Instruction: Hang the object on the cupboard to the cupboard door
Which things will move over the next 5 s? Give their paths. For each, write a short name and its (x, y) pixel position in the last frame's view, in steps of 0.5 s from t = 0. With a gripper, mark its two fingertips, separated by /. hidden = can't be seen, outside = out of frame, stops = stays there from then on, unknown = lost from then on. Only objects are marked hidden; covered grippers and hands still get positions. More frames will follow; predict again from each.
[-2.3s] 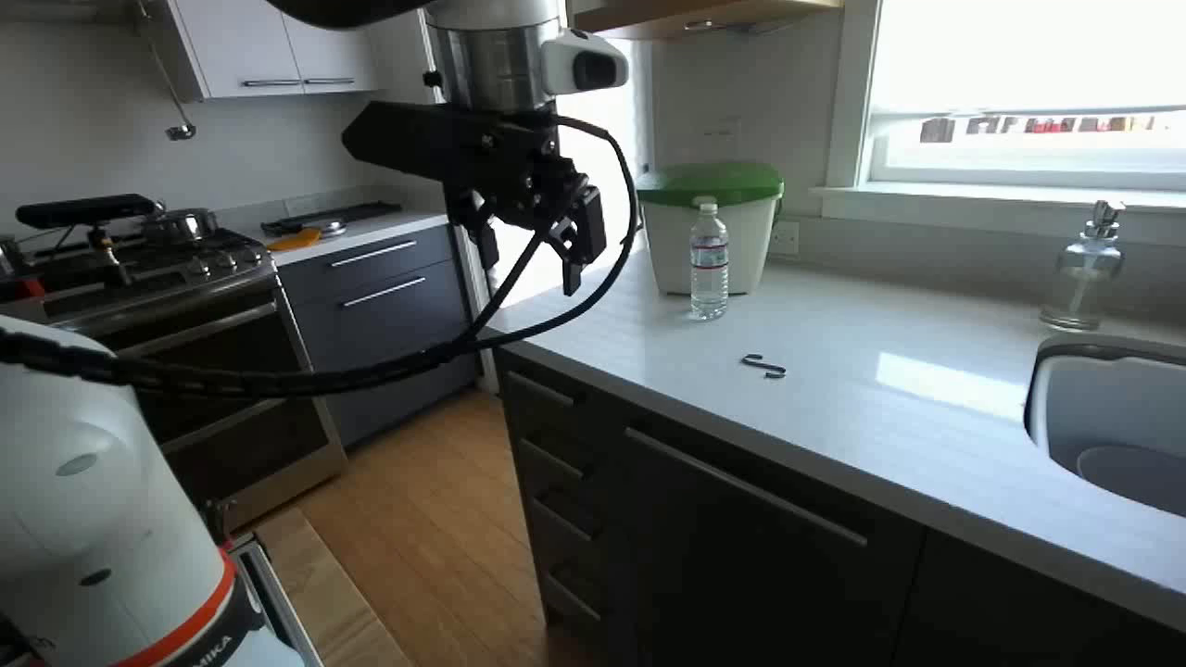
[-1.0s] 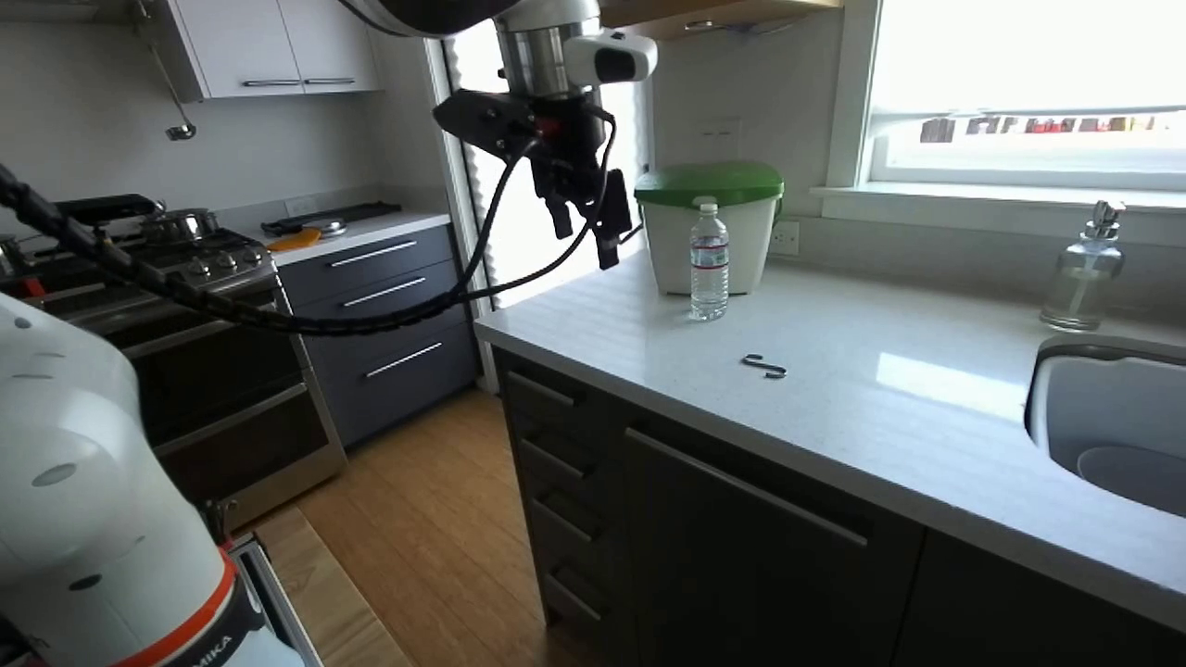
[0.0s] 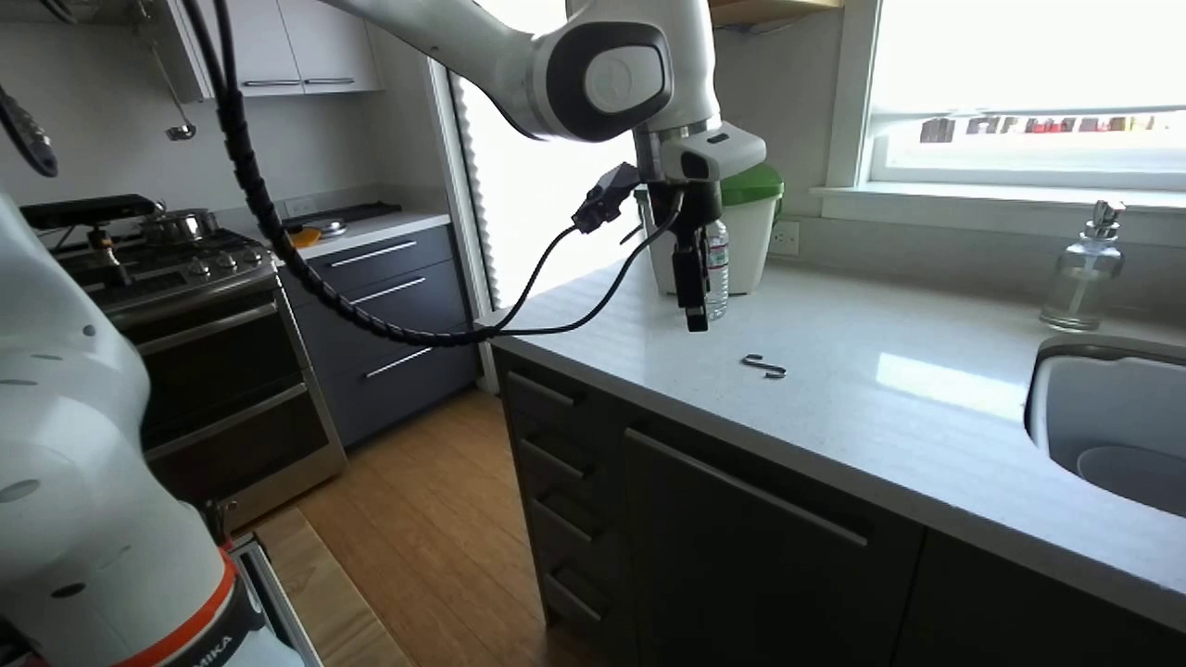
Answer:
gripper: (701, 328)/(702, 293) (704, 333)/(709, 299) (707, 332)/(713, 297) (729, 353)/(735, 320) (758, 378)/(765, 349) (770, 382)/(773, 369) (772, 376)/(775, 364) (770, 378)/(772, 372) (776, 379)/(777, 376) (774, 378)/(774, 377) (747, 375)/(747, 374)

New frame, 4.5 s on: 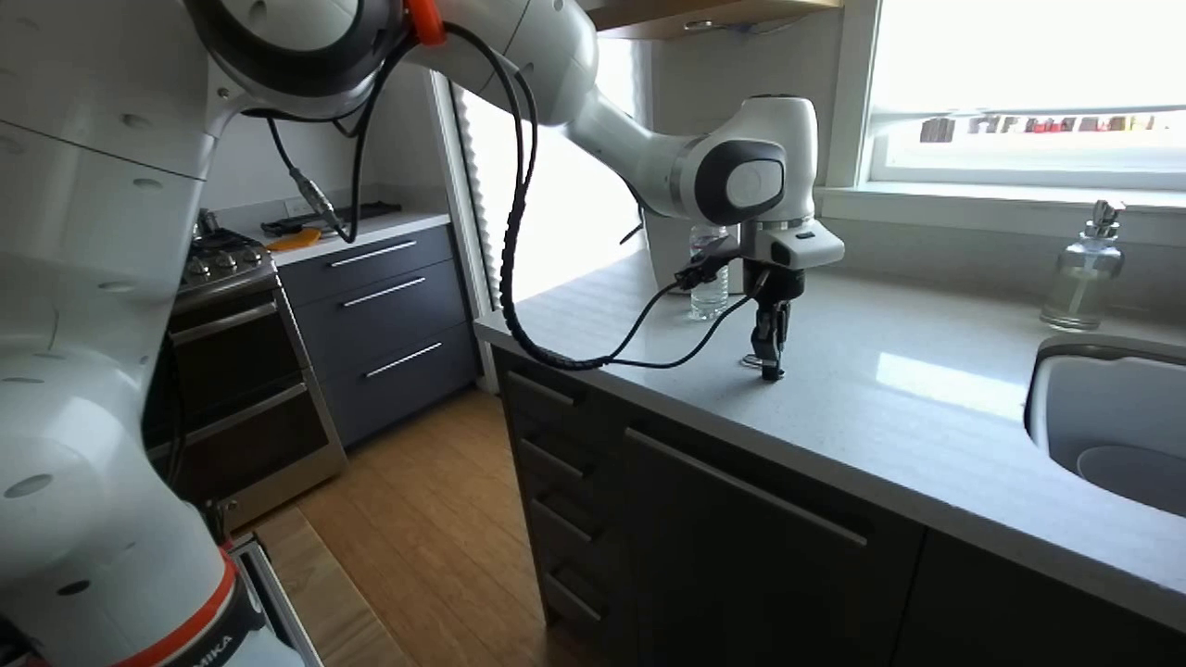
metal S-hook: (762, 367) (744, 371) (727, 376) (706, 416) (695, 450) (688, 475) (691, 480) (695, 479) (700, 478) (705, 474) (709, 468)
gripper: (773, 378)/(773, 377) (746, 375)/(746, 373) (729, 393)/(730, 391) (700, 446)/(702, 444) (680, 485)/(681, 483) (664, 508)/(666, 506) (668, 509)/(669, 507) (659, 506)/(661, 504) (671, 504)/(673, 502) (685, 486)/(687, 485) (686, 481)/(688, 480)

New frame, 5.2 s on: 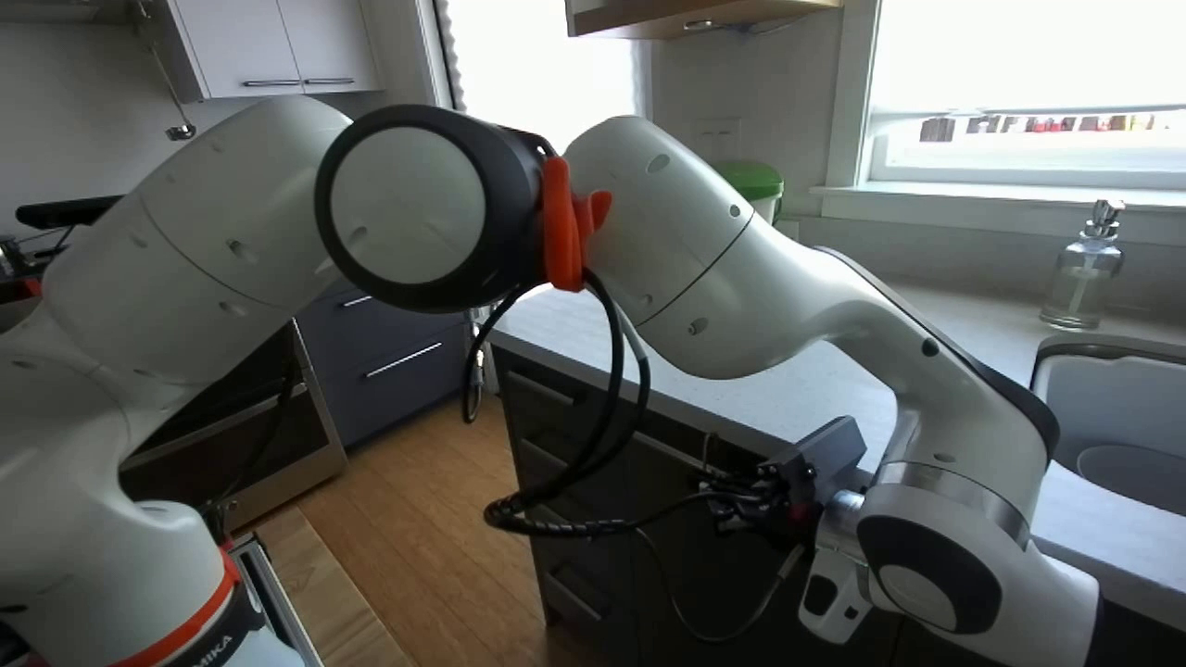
metal S-hook: (710, 469) (724, 504) (726, 510) (723, 502) (722, 495) stops
gripper: (688, 483)/(689, 482) (705, 522)/(707, 521) (698, 534)/(701, 533) (692, 520)/(694, 519) (700, 504)/(702, 503) (702, 500)/(704, 500) (705, 495)/(707, 495) (706, 492)/(710, 493) (700, 493)/(716, 496) (701, 496)/(719, 499) (734, 564)/(787, 573)

